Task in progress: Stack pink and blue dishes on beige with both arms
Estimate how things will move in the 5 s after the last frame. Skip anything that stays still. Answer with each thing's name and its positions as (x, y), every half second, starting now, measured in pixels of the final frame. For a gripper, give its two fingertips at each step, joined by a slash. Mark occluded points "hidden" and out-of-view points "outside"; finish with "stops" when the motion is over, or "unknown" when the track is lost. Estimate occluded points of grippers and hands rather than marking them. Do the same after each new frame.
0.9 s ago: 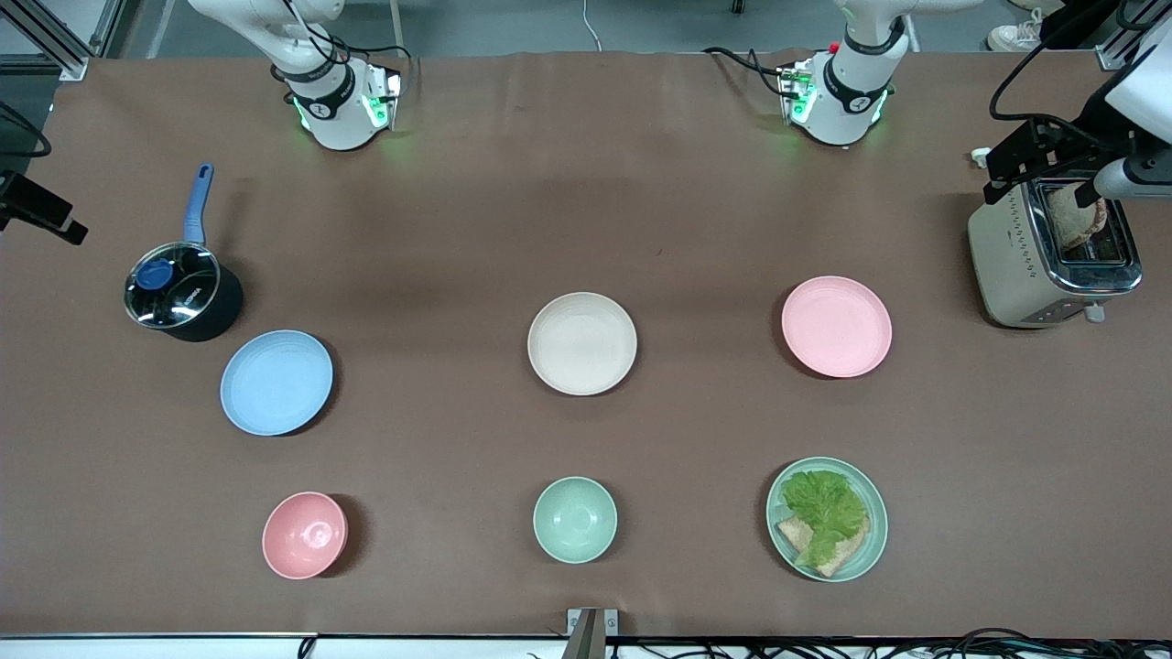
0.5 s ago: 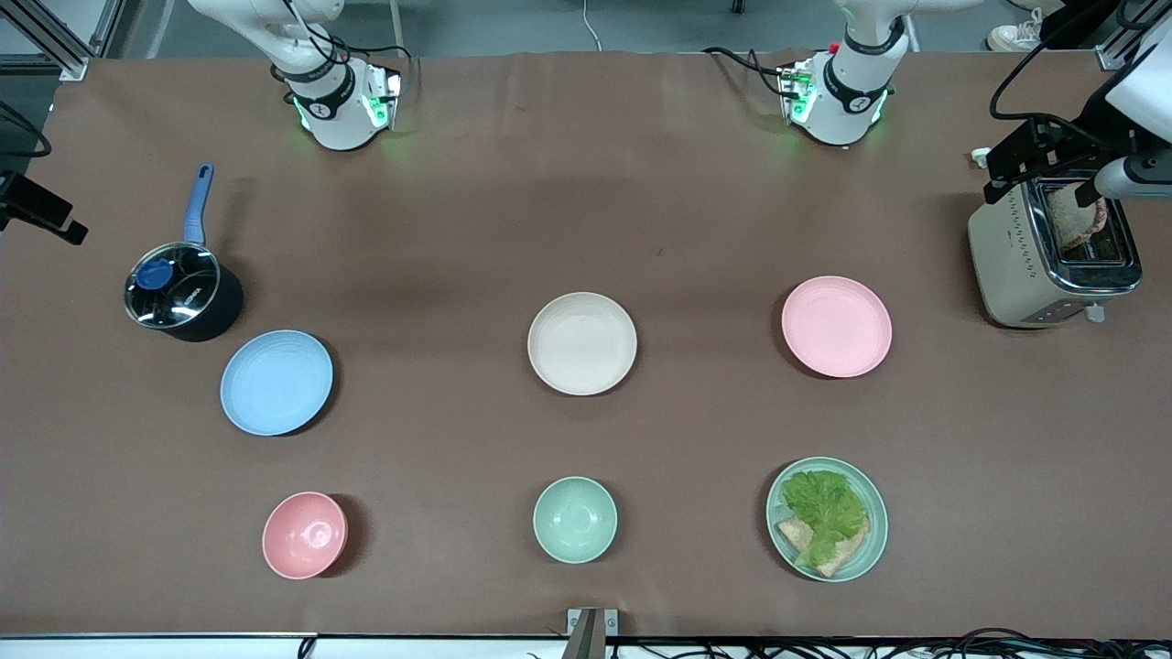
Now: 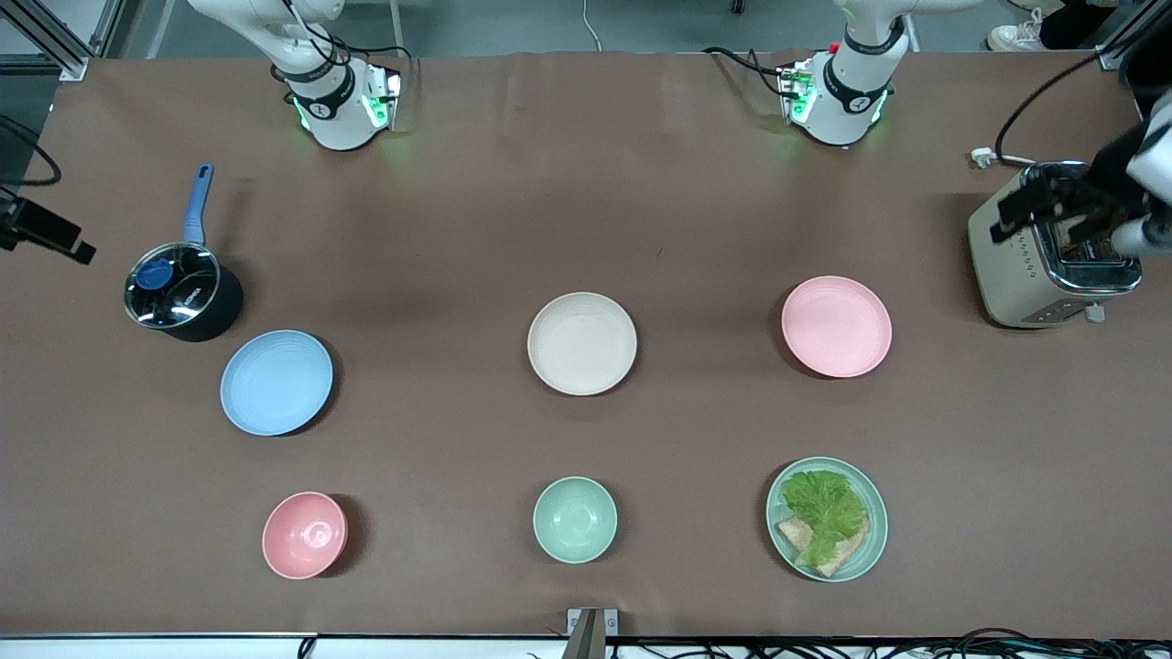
pink plate: (837, 326) (837, 326) (837, 326) (836, 327) (834, 330) (761, 329) (657, 325) (611, 328) (598, 334) (584, 340) (584, 341)
blue plate: (276, 383) (276, 383) (276, 383) (276, 383) (276, 383) (252, 373) (216, 358) (292, 344) (432, 329) (571, 313) (591, 313)
robot's left gripper: (997, 236)/(1069, 237) (919, 319)/(970, 320) (875, 330)/(920, 334) (866, 326)/(893, 330) (881, 330)/(885, 331) (827, 336)/(830, 337) (697, 324)/(700, 324) (642, 327)/(645, 327) (630, 336)/(659, 336) (768, 336)/(828, 336) (933, 294)/(1007, 295)
robot's right gripper: (19, 243)/(88, 256) (53, 327)/(109, 330) (140, 379)/(183, 375) (200, 389)/(232, 385) (222, 384)/(241, 382) (227, 382)/(229, 382) (150, 359)/(152, 359) (227, 319)/(229, 319) (399, 303)/(402, 304) (523, 295)/(525, 296) (547, 296)/(549, 296)

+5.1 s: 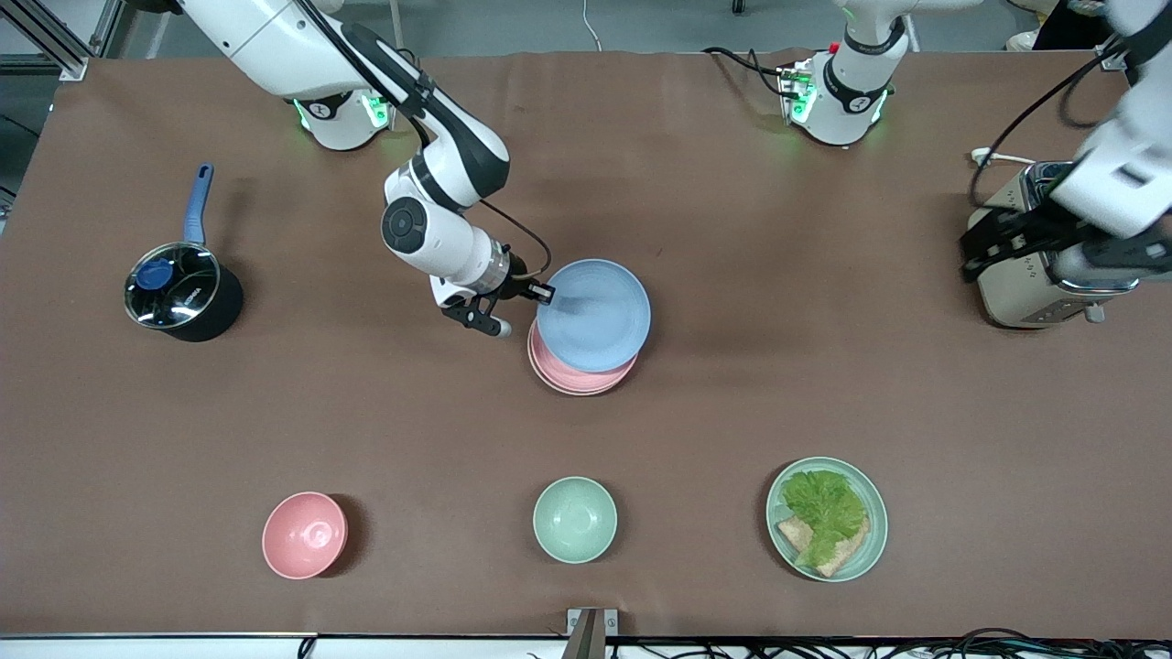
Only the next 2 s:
blue plate: (593, 315) (594, 337) stops
robot's left gripper: (970, 275)/(1048, 277) (1057, 205)/(1145, 206) (1055, 198)/(1143, 199) (1056, 202)/(1141, 201) (1047, 203)/(1132, 203)
robot's right gripper: (546, 299)/(548, 300) (541, 310)/(551, 314) (447, 318)/(491, 330) (221, 299)/(280, 323) (48, 248)/(117, 266)

